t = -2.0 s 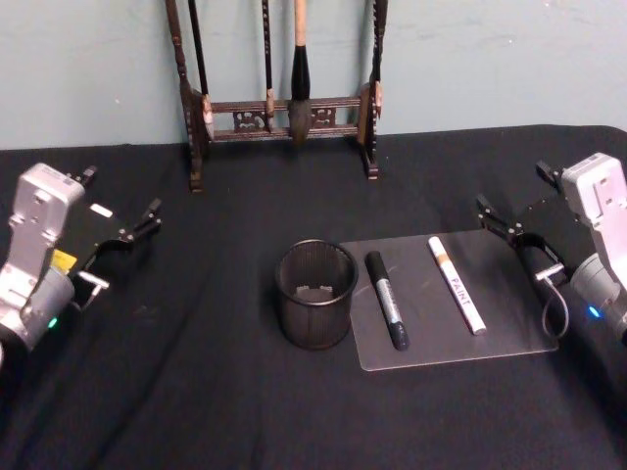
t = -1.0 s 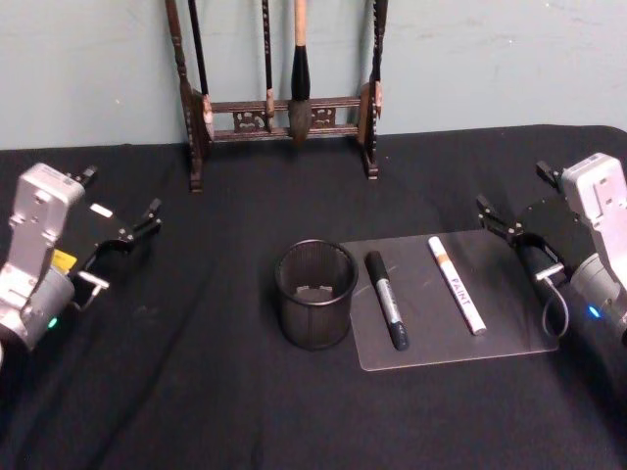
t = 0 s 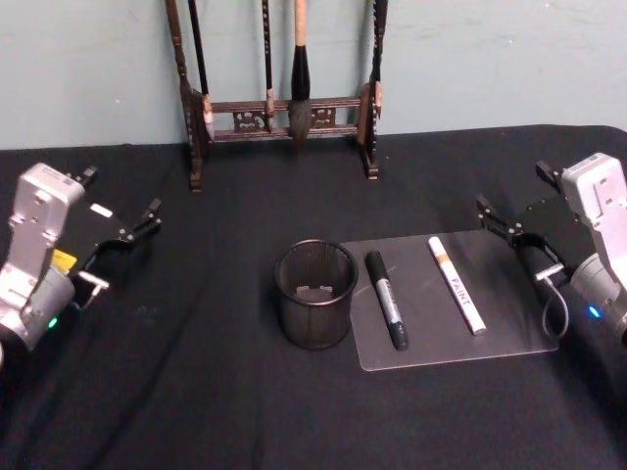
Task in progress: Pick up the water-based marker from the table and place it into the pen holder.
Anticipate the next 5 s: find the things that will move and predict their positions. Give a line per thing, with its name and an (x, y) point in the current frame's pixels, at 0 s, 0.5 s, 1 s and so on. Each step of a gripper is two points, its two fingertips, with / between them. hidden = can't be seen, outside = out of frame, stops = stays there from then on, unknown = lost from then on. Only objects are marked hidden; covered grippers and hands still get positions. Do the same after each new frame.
robot's right gripper: (484, 204)/(542, 172) (484, 205)/(542, 172) (474, 206)/(530, 175) (442, 226)/(494, 198) (424, 254)/(473, 227) (421, 271)/(468, 244) (420, 278)/(467, 252) (420, 280)/(467, 254) (421, 278)/(468, 253) (422, 277)/(469, 252) (422, 282)/(469, 258)

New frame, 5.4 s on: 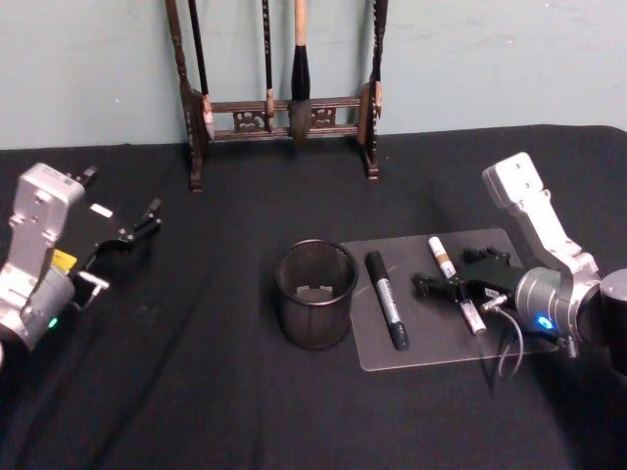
white paint marker: (457, 285) (457, 285) (458, 284) (455, 276) (437, 222) (399, 210) (357, 211) (315, 211) (301, 222) (292, 228) (290, 256)
robot's right gripper: (422, 283)/(468, 259) (427, 280)/(462, 261) (439, 274)/(452, 267) (441, 272)/(450, 267) (424, 209)/(433, 204) (392, 165)/(400, 159) (335, 174)/(341, 167) (303, 200)/(309, 192) (288, 213)/(294, 205) (278, 218)/(284, 210) (276, 219)/(284, 208)

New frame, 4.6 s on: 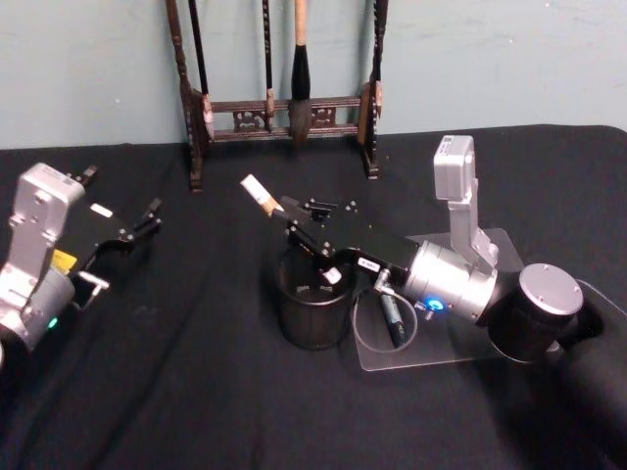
white paint marker: (291, 229) (293, 258) (304, 270) stops
robot's right gripper: (277, 219)/(283, 211) (274, 221)/(285, 206) (266, 230)/(292, 196) (296, 199)/(332, 158) (373, 192)/(419, 160) (392, 251)/(437, 221) (377, 283)/(419, 251) (366, 291)/(406, 256) (361, 294)/(401, 260) stops

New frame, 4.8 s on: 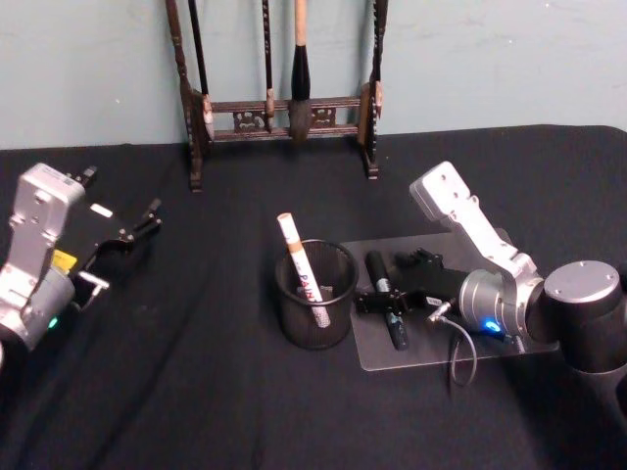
black marker with gray label: (387, 300) (387, 300) (392, 299) (392, 289) (394, 270) (392, 215) (359, 185) (310, 189) (302, 206) (296, 219) (297, 247)
robot's right gripper: (360, 297)/(399, 263) (363, 294)/(395, 266) (373, 286)/(387, 274) (376, 284)/(385, 276) (377, 258)/(387, 250) (386, 198)/(397, 192) (347, 162)/(358, 153) (299, 173)/(310, 164) (286, 190)/(296, 181) (283, 201)/(293, 192) (278, 203)/(296, 187)

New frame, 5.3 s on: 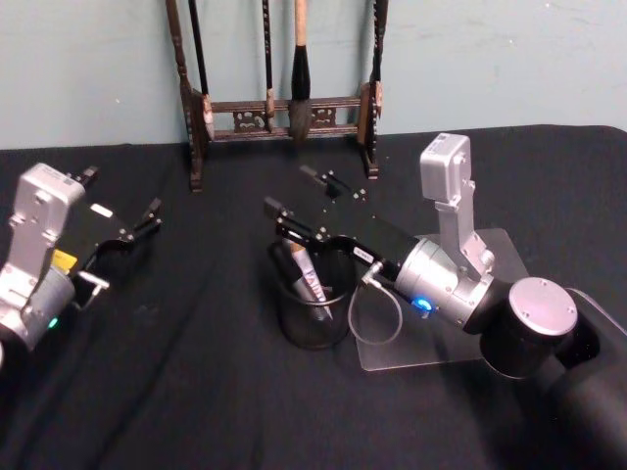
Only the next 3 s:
robot's right gripper: (271, 208)/(302, 181) (287, 193)/(330, 155) (387, 150)/(440, 121) (430, 199)/(484, 171) (421, 223)/(472, 192) stops

